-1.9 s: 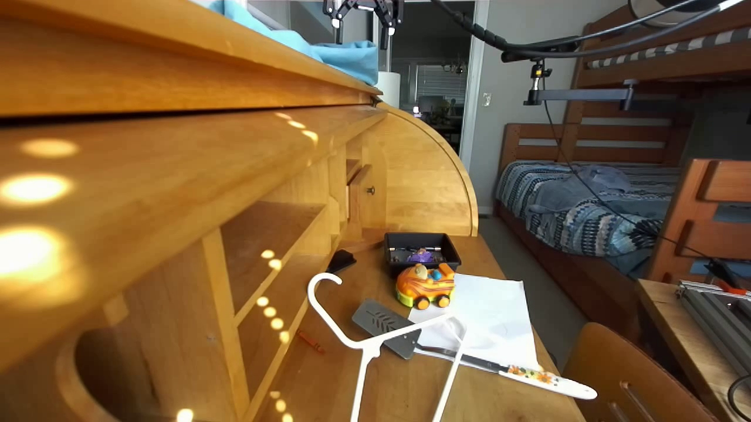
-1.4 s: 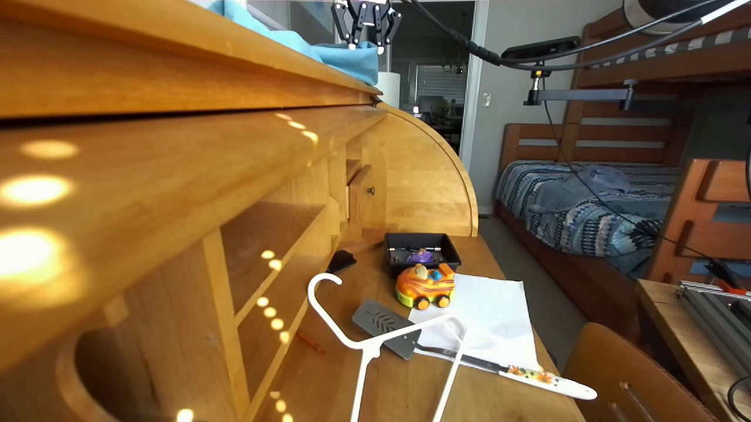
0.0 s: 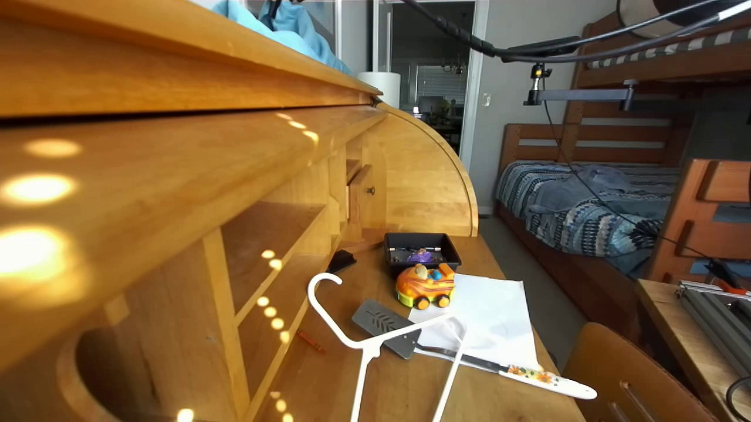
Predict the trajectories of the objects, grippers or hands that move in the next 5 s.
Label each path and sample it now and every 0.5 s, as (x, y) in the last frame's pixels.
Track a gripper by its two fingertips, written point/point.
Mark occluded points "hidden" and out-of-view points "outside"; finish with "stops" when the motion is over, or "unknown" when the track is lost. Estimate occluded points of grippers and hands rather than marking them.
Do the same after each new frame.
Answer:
gripper: (275, 16)/(274, 16) (273, 46)/(258, 41) outside outside (384, 23)/(351, 17) (360, 47)/(327, 36) (360, 55)/(327, 44) (361, 87)/(329, 80) (348, 86)/(332, 82) (331, 74)/(329, 74) (321, 18)/(319, 18)

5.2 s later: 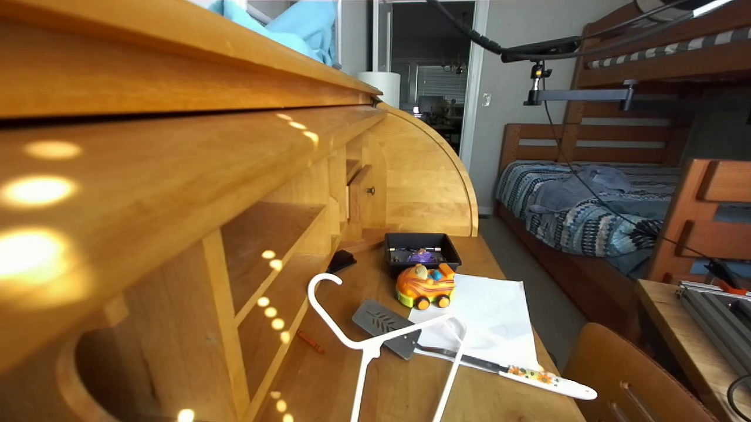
light blue cloth: (289, 28) (311, 29) (312, 34) (307, 34) (303, 34) (284, 29) (265, 25) stops
gripper: outside outside outside (315, 18)/(314, 17) (303, 21)/(302, 21) (253, 16)/(254, 16) (212, 16)/(213, 17) (195, 18)/(209, 27) outside outside outside

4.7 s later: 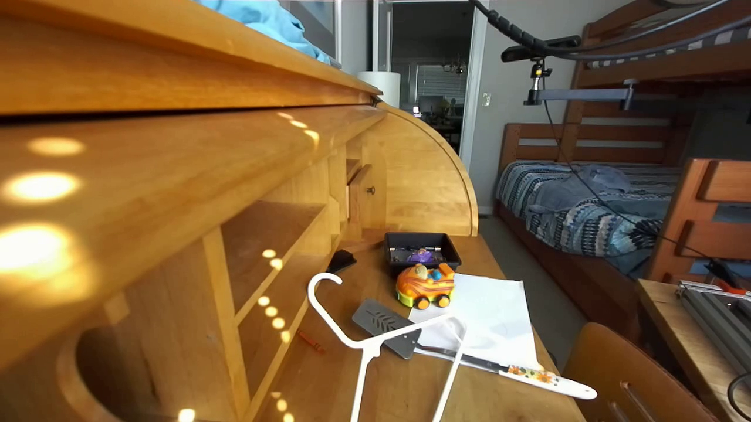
light blue cloth: (261, 25) (259, 25) (255, 24) (253, 23) (272, 25) (292, 26) stops
gripper: outside (309, 32)/(289, 25) (296, 82)/(276, 74) (289, 77)/(280, 74) (294, 37)/(293, 37) outside outside (234, 28)/(234, 28) (250, 49)/(249, 45) outside outside

